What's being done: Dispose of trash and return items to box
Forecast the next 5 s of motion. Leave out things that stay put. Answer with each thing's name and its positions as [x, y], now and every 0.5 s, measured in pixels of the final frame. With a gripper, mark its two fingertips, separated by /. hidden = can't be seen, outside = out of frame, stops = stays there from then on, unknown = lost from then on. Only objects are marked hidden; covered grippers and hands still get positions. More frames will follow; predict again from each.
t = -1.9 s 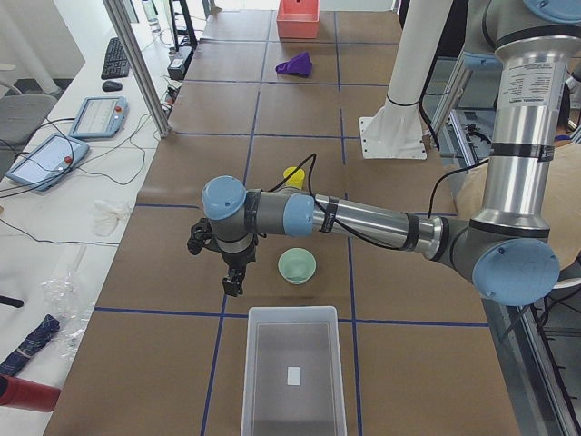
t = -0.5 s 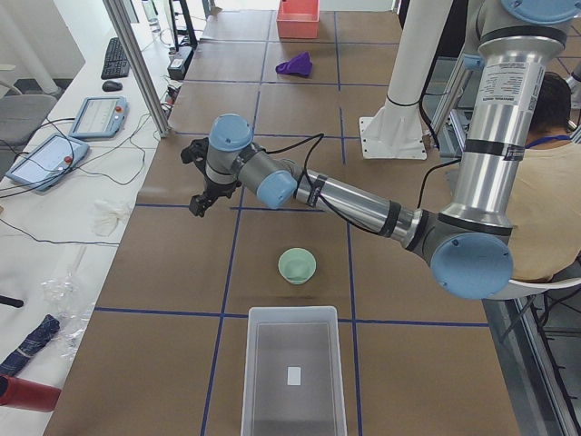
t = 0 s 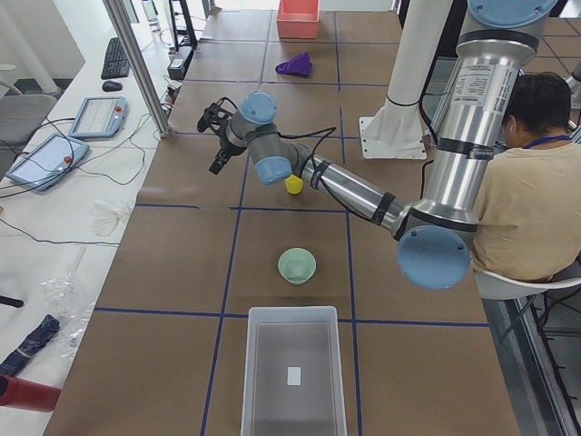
yellow cup: [294, 180] [294, 180] [294, 180] [294, 180] [290, 179] [272, 204] [261, 273] [265, 313] [284, 324] [303, 335] [311, 339]
robot's left gripper: [215, 170]/[229, 150] [258, 170]/[263, 150] [283, 184]/[282, 168] [294, 191]/[293, 177] [290, 182]/[291, 181] [261, 191]/[262, 190] [242, 263]/[243, 262] [254, 330]/[254, 330] [280, 334]/[281, 333] [299, 342]/[300, 341] [307, 338]/[308, 337]

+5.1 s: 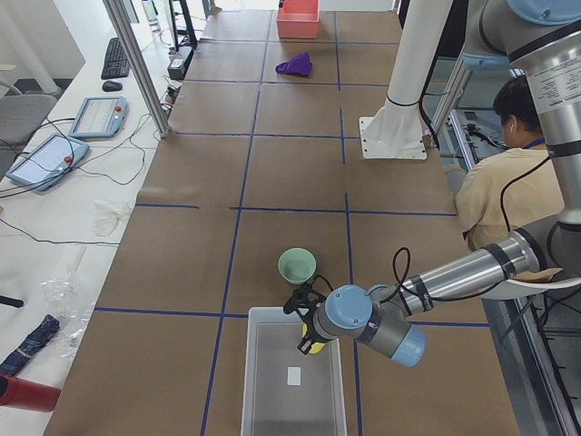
purple cloth: [295, 65] [295, 65] [295, 65] [295, 65] [295, 65] [295, 66] [295, 54] [294, 33] [293, 12] [295, 14] [298, 19]
robot's left gripper: [307, 338]/[309, 336] [304, 337]/[309, 330] [270, 322]/[290, 302] [247, 299]/[270, 278] [238, 285]/[262, 264] [235, 283]/[259, 262] [235, 282]/[259, 261] [228, 266]/[250, 243] [217, 257]/[239, 233] [218, 256]/[240, 231] [222, 248]/[242, 223]
robot's right gripper: [281, 11]/[275, 3] [281, 12]/[275, 4] [283, 16]/[277, 9] [293, 44]/[287, 36] [300, 60]/[294, 51] [301, 66]/[297, 59] [298, 64]/[298, 63] [294, 48]/[294, 48] [291, 6]/[291, 6] outside outside

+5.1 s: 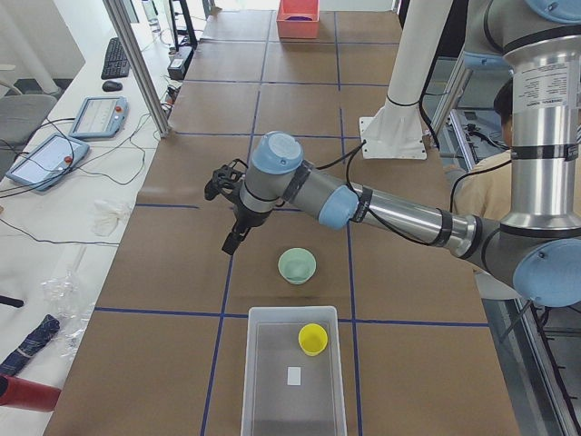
light green bowl: [297, 265] [297, 265] [297, 265] [297, 263] [296, 260] [293, 272] [285, 306] [277, 341] [281, 370] [280, 388] [280, 406]
robot's left gripper: [228, 251]/[246, 226] [260, 267]/[268, 243] [276, 283]/[280, 262] [285, 289]/[288, 272] [289, 280]/[290, 277] [293, 265]/[293, 264] [282, 287]/[283, 287] [266, 350]/[267, 350] [273, 384]/[273, 383] [283, 390]/[286, 385] [262, 379]/[278, 351]
robot's right gripper: outside [288, 1]/outside [287, 3]/outside [287, 4]/outside stops

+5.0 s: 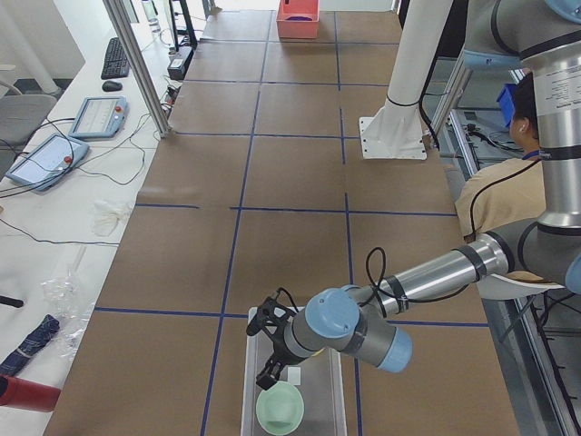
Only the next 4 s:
robot's left gripper: [261, 378]/[277, 350] [233, 325]/[249, 293] [257, 317]/[268, 284] [266, 315]/[277, 282] [279, 327]/[289, 294] [281, 335]/[291, 301] [281, 332]/[291, 298] stops
robot's right gripper: [287, 7]/[282, 0] [284, 8]/[280, 1] [289, 12]/[286, 5] [295, 12]/[293, 5] stops

